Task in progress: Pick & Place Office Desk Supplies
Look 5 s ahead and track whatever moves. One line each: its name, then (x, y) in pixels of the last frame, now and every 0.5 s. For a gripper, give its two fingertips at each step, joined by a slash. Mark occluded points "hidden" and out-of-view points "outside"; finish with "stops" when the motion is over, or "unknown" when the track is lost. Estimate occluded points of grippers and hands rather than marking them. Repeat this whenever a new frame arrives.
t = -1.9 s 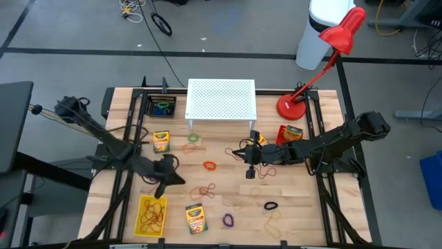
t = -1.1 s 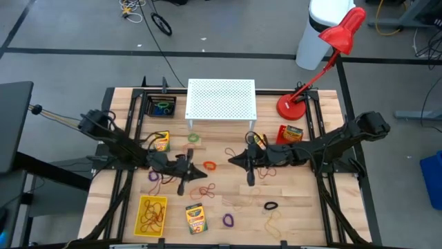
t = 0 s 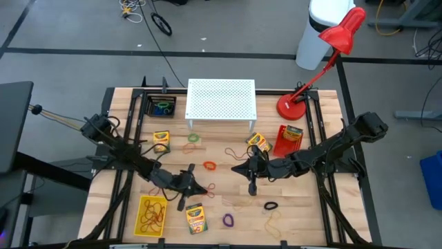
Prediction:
yellow crayon box: (259, 142) (259, 142) (259, 142) (259, 142) (259, 142) (259, 144) (259, 145) (259, 146) (258, 147) (253, 149) (246, 153)
robot's left gripper: (208, 191)/(208, 192) (213, 189)/(213, 190) (212, 191)/(212, 192) (217, 182)/(217, 182) (219, 178)/(219, 178) (219, 177)/(219, 177) (219, 177)/(219, 177) (219, 177)/(219, 177) (219, 177)/(219, 177) (220, 173)/(220, 174) (222, 163)/(221, 168)
robot's right gripper: (231, 169)/(231, 168) (228, 171)/(228, 170) (250, 156)/(252, 155) (251, 145)/(263, 136) (251, 146)/(262, 136) (249, 144)/(261, 134) (251, 145)/(263, 134) (251, 147)/(263, 136) (252, 147)/(263, 138) (247, 150)/(257, 140) (238, 159)/(247, 146)

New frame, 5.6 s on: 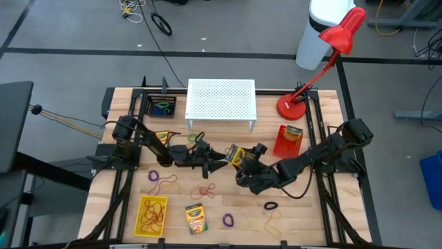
yellow crayon box: (238, 156) (238, 157) (239, 159) (239, 158) (239, 156) (238, 159) (235, 165) hidden hidden hidden (227, 172)
robot's left gripper: (227, 156)/(227, 163) (228, 158)/(228, 158) (228, 155)/(228, 160) (236, 154)/(238, 163) (236, 156)/(238, 161) (233, 153)/(235, 158) (230, 162)/(230, 167) (225, 166)/(225, 172) (229, 168)/(227, 174) (228, 167)/(226, 177) (218, 164)/(214, 174)
robot's right gripper: (233, 163)/(241, 148) (233, 164)/(240, 149) (233, 166)/(239, 151) (232, 163)/(239, 148) (232, 164)/(238, 148) (230, 168)/(239, 151) (237, 178)/(245, 160) (248, 175)/(251, 169) (248, 174)/(249, 173) stops

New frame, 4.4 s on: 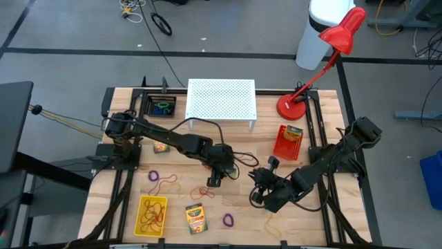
yellow crayon box: hidden hidden (227, 172) (227, 172) (227, 172) (227, 172) hidden hidden hidden (285, 142) (287, 138)
robot's left gripper: (228, 167)/(227, 176) (223, 160)/(219, 172) (212, 169)/(211, 171) (197, 149)/(197, 150) stops
robot's right gripper: (248, 174)/(249, 173) (248, 176)/(249, 174) (243, 171)/(244, 169) (233, 162)/(234, 161) (229, 166)/(232, 158) (225, 174)/(230, 158) (226, 175)/(229, 165) (225, 174)/(227, 169) (258, 155)/(259, 150) (290, 144)/(291, 139) (288, 140)/(290, 135)

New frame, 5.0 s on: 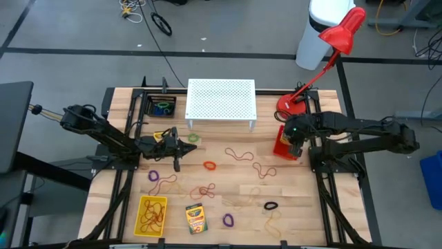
robot's right gripper: (288, 140)/(290, 135) (287, 142)/(289, 137) (288, 142)/(290, 135) (290, 140)/(293, 133) (289, 139)/(292, 132) (294, 130)/(298, 124) (288, 143)/(288, 143) (286, 147)/(286, 147) (285, 149)/(285, 149) (293, 147)/(294, 147) (294, 147)/(294, 147)

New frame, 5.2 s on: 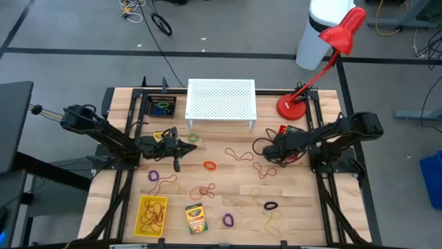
robot's left gripper: (197, 146)/(197, 147) (197, 146)/(197, 147) (197, 146)/(197, 147) (197, 146)/(197, 147) (197, 146)/(197, 147) (197, 146)/(197, 147) (207, 155)/(207, 155) (203, 163)/(204, 165) (200, 174)/(200, 175) (193, 179)/(194, 186) (198, 191)/(197, 199)
robot's right gripper: (293, 148)/(293, 148) (286, 146)/(286, 146) (291, 145)/(291, 145) (290, 144)/(290, 144) (287, 146)/(287, 145) (263, 156)/(263, 156) (241, 164)/(241, 163) (241, 163)/(241, 163) (238, 160)/(239, 159) stops

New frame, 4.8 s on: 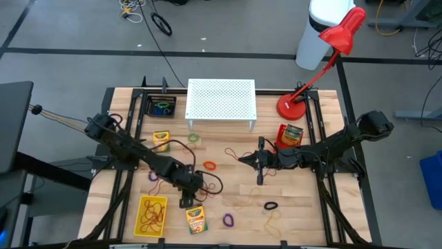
thin red rubber band: (198, 193) hidden hidden hidden hidden hidden hidden (154, 212) stops
robot's left gripper: (196, 189)/(196, 197) (198, 189)/(198, 197) (197, 183)/(198, 192) (196, 188)/(196, 189) (176, 202)/(176, 202) (150, 210)/(150, 210) (153, 215)/(154, 220) (177, 203)/(176, 206) (199, 198)/(198, 198) (209, 162)/(209, 162) (210, 156)/(210, 156)

